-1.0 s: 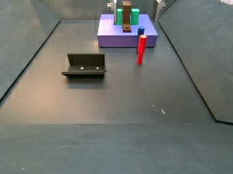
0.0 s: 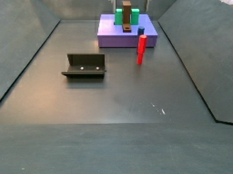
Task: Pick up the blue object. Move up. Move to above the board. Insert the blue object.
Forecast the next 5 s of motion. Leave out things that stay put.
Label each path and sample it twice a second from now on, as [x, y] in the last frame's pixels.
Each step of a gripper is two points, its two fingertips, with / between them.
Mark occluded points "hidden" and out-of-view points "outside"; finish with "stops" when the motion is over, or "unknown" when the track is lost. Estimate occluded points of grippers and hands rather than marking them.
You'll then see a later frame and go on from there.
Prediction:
blue peg: [140, 40] [140, 40] [140, 40] [140, 40] [140, 40] [139, 40] [139, 41] [137, 40] [138, 33] [139, 22] [142, 1]
gripper: [114, 11]/[144, 10] [117, 18]/[144, 16] [123, 26]/[147, 24] [125, 29]/[148, 28] [126, 33]/[148, 31] [130, 35]/[145, 34] [133, 35]/[143, 35] [131, 35]/[142, 35] [131, 35]/[141, 35] [132, 20]/[143, 20] outside

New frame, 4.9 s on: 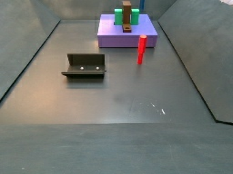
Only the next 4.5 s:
blue peg: [142, 1] hidden hidden hidden hidden hidden [121, 2] [122, 2] [123, 3] [123, 7]

